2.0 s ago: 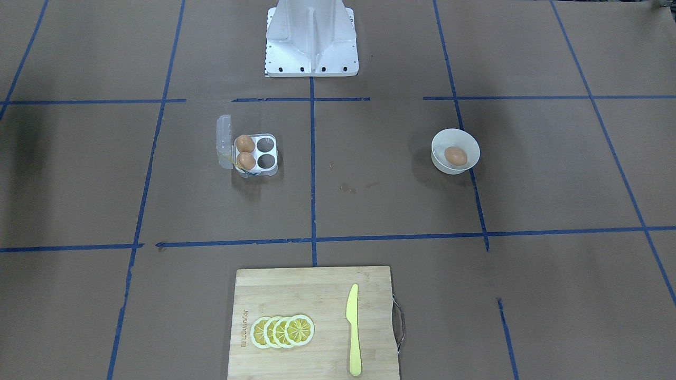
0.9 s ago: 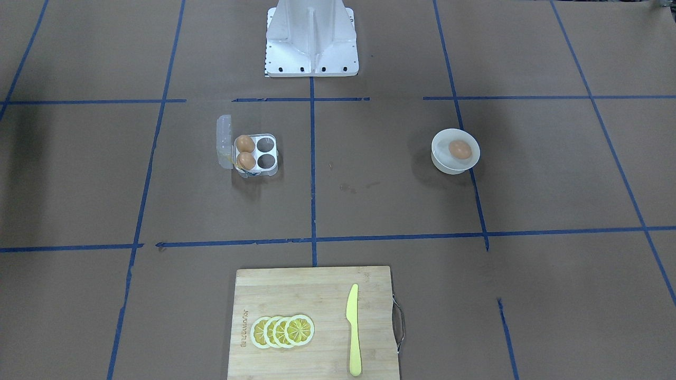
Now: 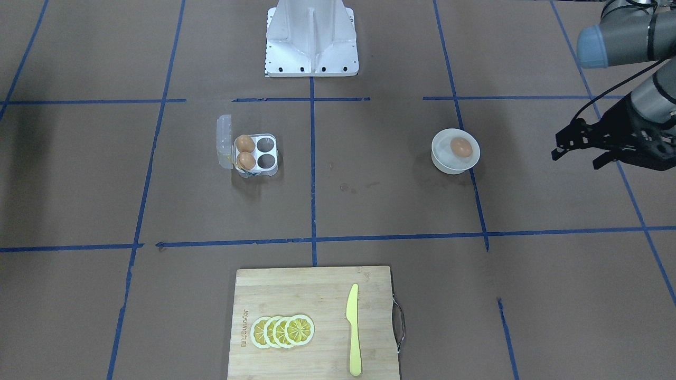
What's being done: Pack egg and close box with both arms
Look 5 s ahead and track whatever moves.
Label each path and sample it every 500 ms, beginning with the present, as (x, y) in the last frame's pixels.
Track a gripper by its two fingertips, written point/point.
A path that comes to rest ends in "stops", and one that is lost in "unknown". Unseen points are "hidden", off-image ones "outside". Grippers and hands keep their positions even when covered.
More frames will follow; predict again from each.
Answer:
robot's left gripper: (596, 166)/(558, 157) (511, 163)/(474, 158) (483, 156)/(446, 158) (476, 148)/(441, 154) (473, 144)/(440, 151) (474, 147)/(443, 153) (473, 146)/(443, 153) (472, 144)/(443, 151) (472, 145)/(444, 151) (472, 146)/(446, 152) (468, 147)/(451, 151)

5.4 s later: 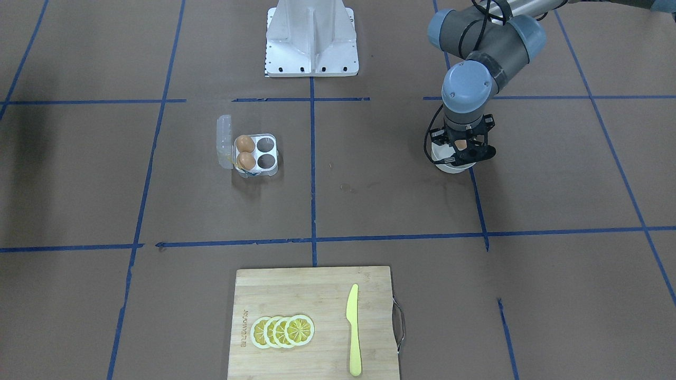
brown egg: (459, 142) (423, 142) (387, 141) (349, 135) (310, 128) (283, 130) (273, 133) (264, 136) (260, 139) stops
robot's left gripper: (469, 139)/(450, 144) (455, 139)/(435, 143) (402, 141)/(381, 140) (346, 139)/(328, 130) (304, 132)/(289, 119) (288, 139)/(275, 125) (270, 142)/(257, 128) (264, 145)/(251, 131) (265, 148)/(252, 134) (265, 150)/(252, 136) (268, 151)/(248, 128)

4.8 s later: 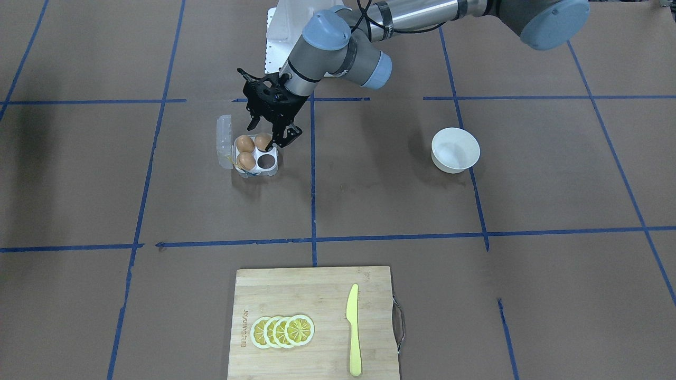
robot's left gripper: (265, 149)/(251, 133) (271, 152)/(247, 126) (334, 183)/(303, 161) (456, 211)/(416, 196) (537, 224)/(493, 208) (543, 224)/(498, 208) (553, 223)/(507, 207) (616, 218)/(567, 203) outside/(669, 188) outside outside
robot's right gripper: outside outside outside (93, 179)/(56, 185) (189, 167)/(166, 169) (242, 148)/(242, 148) (236, 150)/(236, 150) (159, 174)/(137, 174) (27, 182)/outside outside outside

